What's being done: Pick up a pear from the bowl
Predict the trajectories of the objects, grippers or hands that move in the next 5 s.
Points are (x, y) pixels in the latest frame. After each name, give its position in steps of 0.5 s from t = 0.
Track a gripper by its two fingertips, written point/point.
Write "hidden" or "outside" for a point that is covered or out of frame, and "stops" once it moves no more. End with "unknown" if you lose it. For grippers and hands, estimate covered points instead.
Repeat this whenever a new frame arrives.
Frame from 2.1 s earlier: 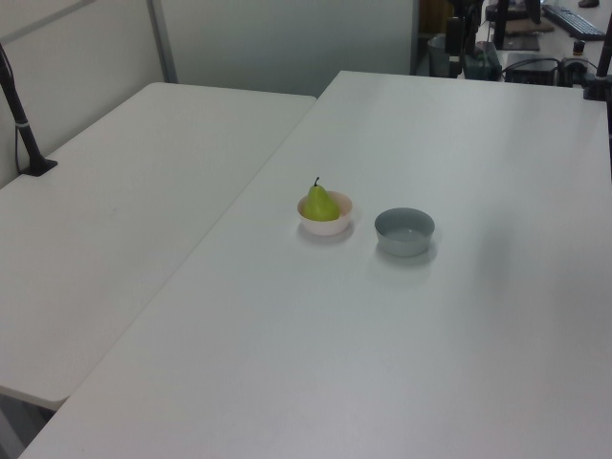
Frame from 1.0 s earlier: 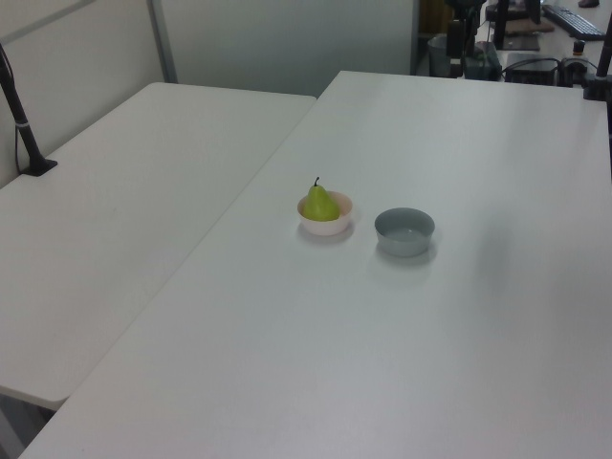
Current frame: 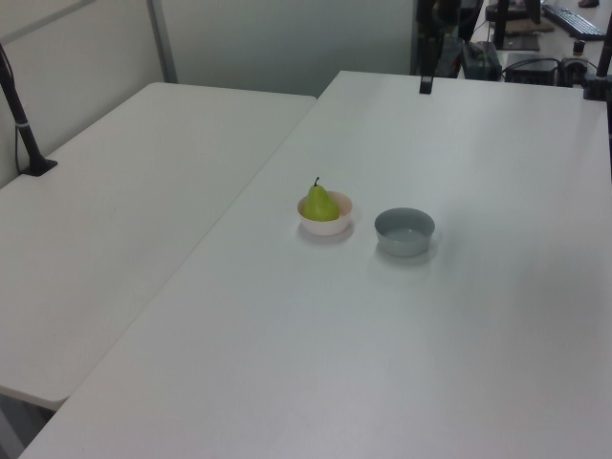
gripper: (430, 76)/(424, 94) (396, 105)/(390, 124) (365, 145)/(358, 166) (347, 161)/(339, 182) (339, 172)/(329, 193) (329, 188)/(318, 209) (327, 190)/(317, 209) (327, 194)/(318, 214) (327, 198)/(318, 215) stops

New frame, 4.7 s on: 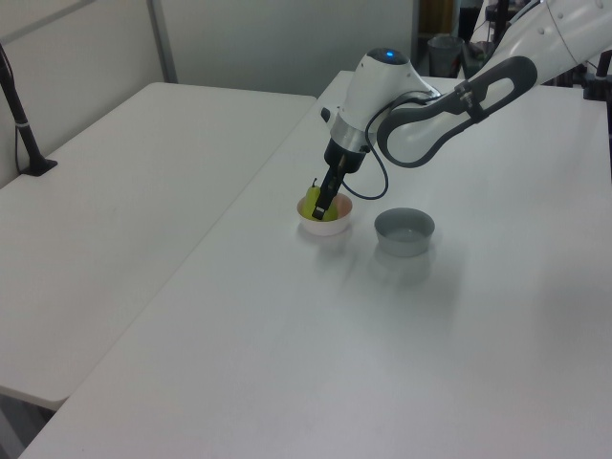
green pear: (318, 207) (317, 199) (326, 182) (332, 167) (342, 150) (341, 142) (339, 153) (339, 163) stops
gripper: (324, 201)/(317, 217) (322, 192)/(315, 208) (333, 172)/(325, 187) (337, 161)/(329, 175) (350, 143)/(340, 156) (349, 136)/(338, 148) (347, 148)/(336, 161) (346, 155)/(336, 169) (348, 150)/(335, 168) (347, 138)/(333, 156) (365, 110)/(351, 128)

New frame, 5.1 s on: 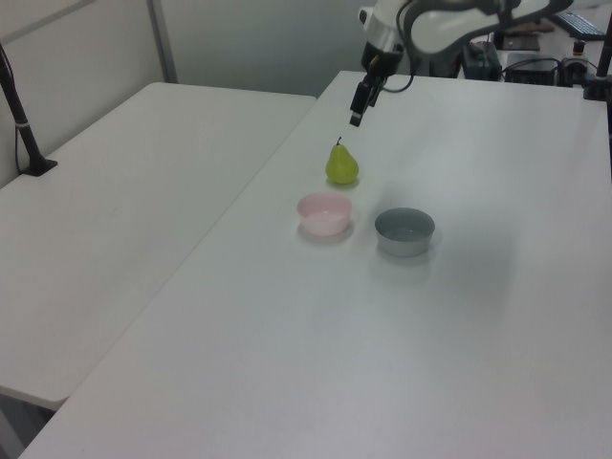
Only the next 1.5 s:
gripper: (369, 107)/(355, 125) (407, 88)/(394, 107) (444, 73)/(433, 93) (459, 60)/(448, 79)

